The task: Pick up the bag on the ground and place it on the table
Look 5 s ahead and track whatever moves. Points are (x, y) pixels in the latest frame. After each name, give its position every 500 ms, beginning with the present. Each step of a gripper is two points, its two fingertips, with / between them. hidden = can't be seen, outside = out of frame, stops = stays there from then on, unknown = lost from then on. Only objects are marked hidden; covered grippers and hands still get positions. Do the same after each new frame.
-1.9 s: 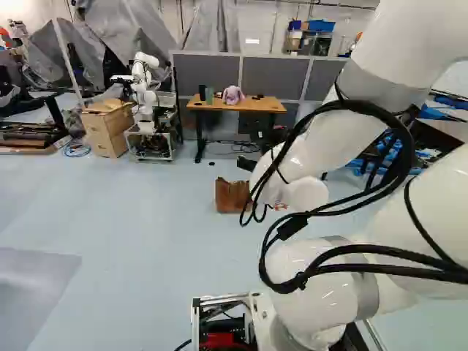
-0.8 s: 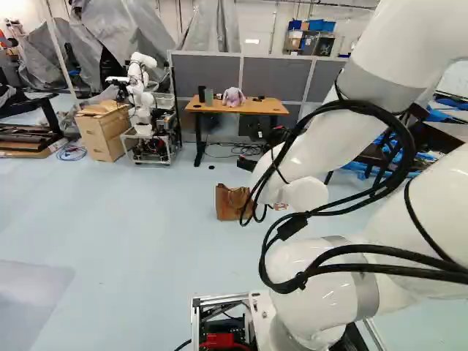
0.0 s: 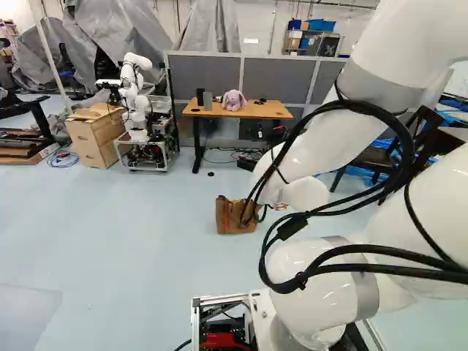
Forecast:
brown paper bag: (238, 216) (239, 225) (241, 235) (242, 242) stops
robot's right gripper: (243, 159)/(274, 158) (243, 159)/(274, 158) (243, 159)/(274, 158) (243, 158)/(274, 157) (242, 163)/(273, 162) (240, 169)/(270, 168) (239, 180)/(267, 179) (238, 193)/(265, 191) (241, 204)/(268, 203) (242, 208)/(268, 207) (242, 213)/(267, 212)

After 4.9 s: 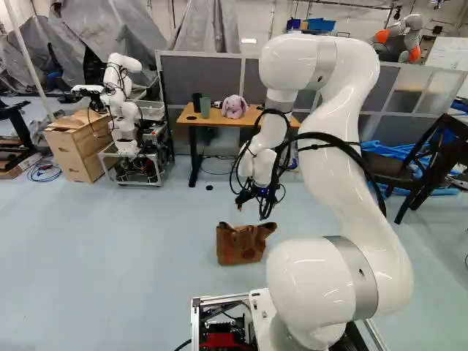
robot's right gripper: (242, 211)/(268, 210) (241, 215)/(266, 214) (240, 218)/(265, 217) (239, 222)/(264, 222) (239, 224)/(263, 229) (240, 226)/(261, 236) (241, 228)/(259, 242) (242, 231)/(256, 248) (243, 234)/(254, 253) (243, 235)/(254, 254) (245, 242)/(250, 250)

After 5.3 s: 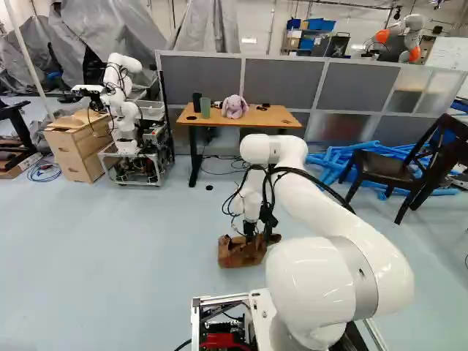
brown paper bag: (244, 251) (246, 253) (246, 249) (247, 245) (247, 241) (247, 237) (248, 233) (249, 228) (249, 223) (250, 218) (250, 212)
robot's right gripper: (247, 245)/(248, 247) (248, 243)/(248, 244) (248, 239)/(249, 240) (249, 235)/(249, 236) (250, 231)/(250, 232) (250, 227)/(251, 228) (251, 223)/(251, 223) (251, 218)/(252, 219) (252, 213)/(252, 214) (253, 208)/(253, 208) (253, 202)/(253, 203)

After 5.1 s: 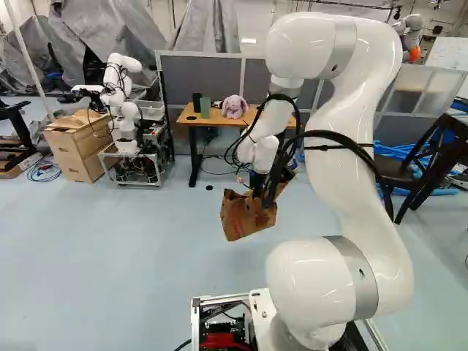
brown paper bag: (250, 211) (251, 206) (251, 202) (251, 198) (252, 195) (252, 188) (252, 181) (252, 171) (254, 161) (255, 153) (256, 146)
robot's right gripper: (253, 201)/(253, 202) (253, 196)/(254, 197) (254, 192)/(254, 193) (255, 188)/(255, 189) (256, 184)/(256, 185) (257, 181)/(257, 182) (256, 173)/(257, 173) (256, 162)/(256, 163) (256, 153)/(257, 153) (257, 145)/(258, 145) (259, 137)/(259, 138)

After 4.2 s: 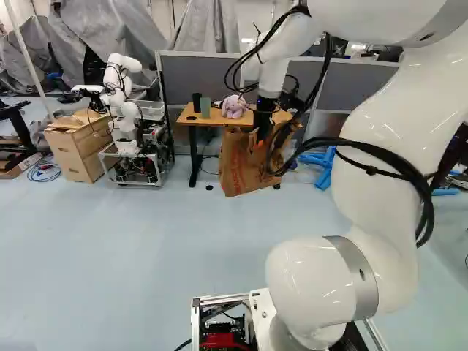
brown paper bag: (254, 157) (255, 150) (256, 143) (257, 136) (258, 128) (260, 123) stops
robot's right gripper: (256, 149)/(257, 150) (258, 142)/(258, 142) (259, 134)/(260, 135) (261, 127)/(262, 128) (262, 117)/(263, 118) stops

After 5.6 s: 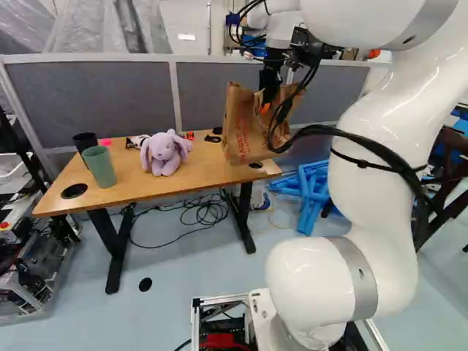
brown paper bag: (259, 123) (259, 121) (254, 124) (246, 129) (241, 134) (237, 139) stops
robot's right gripper: (262, 115)/(263, 115) (262, 115)/(263, 115) (257, 115)/(258, 116) (246, 119)/(247, 119) (241, 122)/(241, 122) (240, 130)/(241, 130) (240, 135)/(241, 135) (235, 127)/(247, 135) (234, 115)/(250, 127) (234, 107)/(251, 120) (235, 103)/(251, 117)

